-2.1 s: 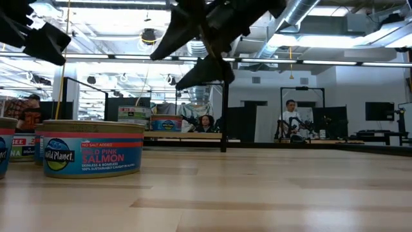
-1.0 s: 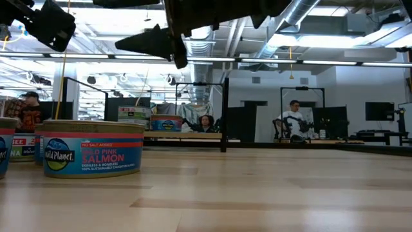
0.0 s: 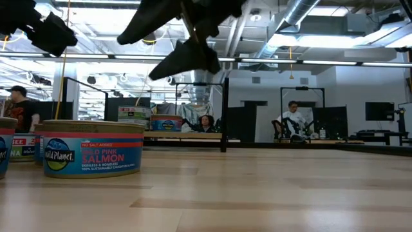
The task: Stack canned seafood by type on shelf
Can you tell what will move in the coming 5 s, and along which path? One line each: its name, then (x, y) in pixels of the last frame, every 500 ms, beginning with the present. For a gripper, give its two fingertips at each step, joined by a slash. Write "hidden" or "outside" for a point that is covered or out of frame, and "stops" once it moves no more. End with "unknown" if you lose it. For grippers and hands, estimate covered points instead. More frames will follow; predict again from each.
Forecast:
blue and pink salmon can: (93, 149) (93, 149) (93, 149) (88, 149) (164, 131) (168, 130) (170, 130) (171, 130) (187, 131) (193, 132) (182, 132)
robot's left gripper: (73, 38)/(41, 16) (51, 28)/(8, 0) (45, 23)/outside (51, 23)/outside (50, 24)/outside (55, 32)/(15, 4) (80, 33)/(56, 15) (84, 33)/(64, 16) (83, 33)/(62, 16) (83, 35)/(61, 18) (81, 34)/(58, 17)
robot's right gripper: (126, 48)/(153, 78) (109, 42)/(142, 74) (137, 98)/(169, 111) (149, 135)/(181, 141) (217, 133)/(240, 128) (164, 54)/(196, 78) (139, 61)/(181, 75) (139, 73)/(183, 82) (159, 120)/(197, 117) (172, 130)/(207, 129) (174, 121)/(208, 121)

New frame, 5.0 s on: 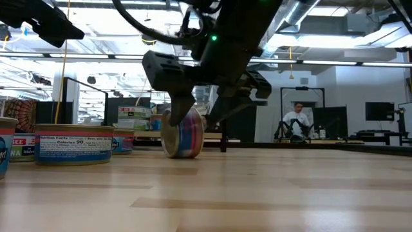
blue and pink salmon can: (182, 132) (177, 132) (173, 132) (171, 133) (169, 103) (169, 80) (170, 91) (168, 95) (168, 99) (167, 102) (167, 105)
robot's left gripper: (81, 34)/(58, 17) (77, 34)/(50, 19) (65, 30)/(27, 11) (57, 32)/(15, 10) (66, 19)/outside (78, 18)/outside (81, 19)/outside (82, 21)/(56, 0) (83, 24)/(58, 4) (83, 24)/(58, 5) (83, 28)/(57, 9)
robot's right gripper: (174, 121)/(208, 121) (166, 123)/(195, 119) (165, 128)/(191, 124) (170, 132)/(183, 126) (164, 99)/(177, 94) (176, 79)/(185, 69) (173, 92)/(178, 82) (173, 96)/(178, 86) (174, 101)/(177, 92) (171, 103)/(175, 92) (179, 110)/(181, 96)

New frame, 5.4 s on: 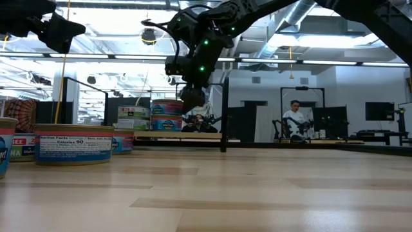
blue and pink salmon can: (74, 144) (74, 144) (74, 144) (110, 135) (131, 130) stops
robot's left gripper: (82, 31)/(56, 12) (83, 69)/(66, 55) (84, 52)/(62, 32) (83, 53)/(61, 34) (81, 53)/(58, 34) (76, 55)/(50, 34) (87, 47)/(66, 27) (88, 51)/(68, 33) (87, 72)/(58, 63) (101, 61)/(74, 58) (98, 59)/(69, 55)
robot's right gripper: (183, 110)/(187, 97) (149, 86)/(163, 89) (87, 93)/(118, 102) (137, 142)/(162, 137) (200, 143)/(216, 131) (145, 83)/(179, 89) (97, 46)/(142, 58) (111, 63)/(153, 65) (188, 84)/(213, 73) (221, 85)/(235, 70) (233, 97)/(246, 85)

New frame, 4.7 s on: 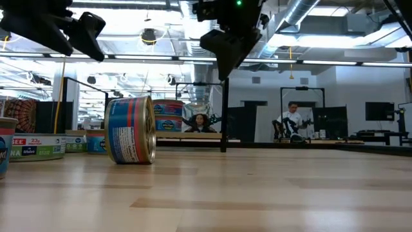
blue and pink salmon can: (130, 130) (130, 130) (130, 130) (130, 130) (130, 130) (130, 130) (130, 130) (130, 130) (140, 104) (158, 75) (172, 76)
robot's left gripper: (100, 59)/(73, 55) (103, 58)/(75, 56) (113, 64)/(86, 62) (116, 86)/(83, 87) (142, 81)/(103, 85) (151, 89)/(97, 99) (156, 94)/(97, 105) (153, 122)/(103, 133) (144, 111)/(119, 119) (163, 61)/(155, 68) (174, 69)/(168, 76)
robot's right gripper: (223, 79)/(237, 66) (237, 99)/(252, 91) (220, 73)/(232, 77) (206, 42)/(216, 47) (223, 24)/(231, 31) (230, 26)/(238, 31) (228, 29)/(237, 33) (228, 28)/(237, 32) (232, 32)/(241, 35) (241, 45)/(252, 44) (223, 62)/(226, 68)

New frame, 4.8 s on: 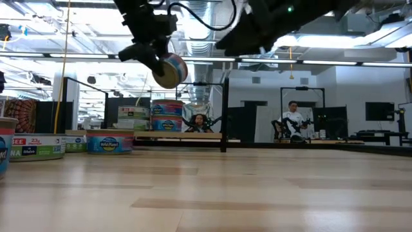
blue and pink salmon can: (170, 71) (174, 83) (174, 88) (171, 88) (169, 89) stops
robot's left gripper: (171, 68)/(164, 75) (174, 81)/(168, 89) (172, 84)/(166, 93) (166, 89)/(156, 102) (164, 84)/(154, 95) (159, 86)/(149, 97) (148, 78)/(135, 90) (129, 103)/(118, 113) (122, 132)/(114, 144) (109, 139)/(108, 143) (115, 124)/(115, 124)
robot's right gripper: (216, 46)/(224, 53) (240, 56)/(243, 63) (252, 38)/(253, 44) (250, 38)/(252, 43) (250, 38)/(252, 43) (250, 37)/(252, 42) (249, 30)/(252, 36) (251, 5)/(255, 13) outside/(266, 8) outside/(268, 6) (269, 2)/(268, 9)

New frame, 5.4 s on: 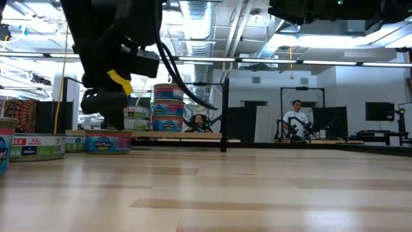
blue and pink salmon can: (108, 142) (108, 142) (115, 136) (123, 131) (136, 131) (137, 131) (133, 131) (129, 131) stops
robot's left gripper: (116, 120)/(115, 130) (110, 134)/(107, 144) (106, 141)/(106, 141) (103, 140)/(103, 140) (162, 83)/(163, 83) (181, 100)/(173, 99) (175, 106)/(162, 101) (169, 109)/(154, 106) (161, 110)/(146, 105) (146, 129)/(115, 126) (134, 126)/(117, 124)
robot's right gripper: (269, 4)/(268, 11) (269, 5)/(268, 12) (269, 5)/(268, 12) (269, 6)/(268, 12) (268, 12)/(268, 17) (270, 31)/(272, 37) (270, 36)/(273, 42) (271, 27)/(275, 34) stops

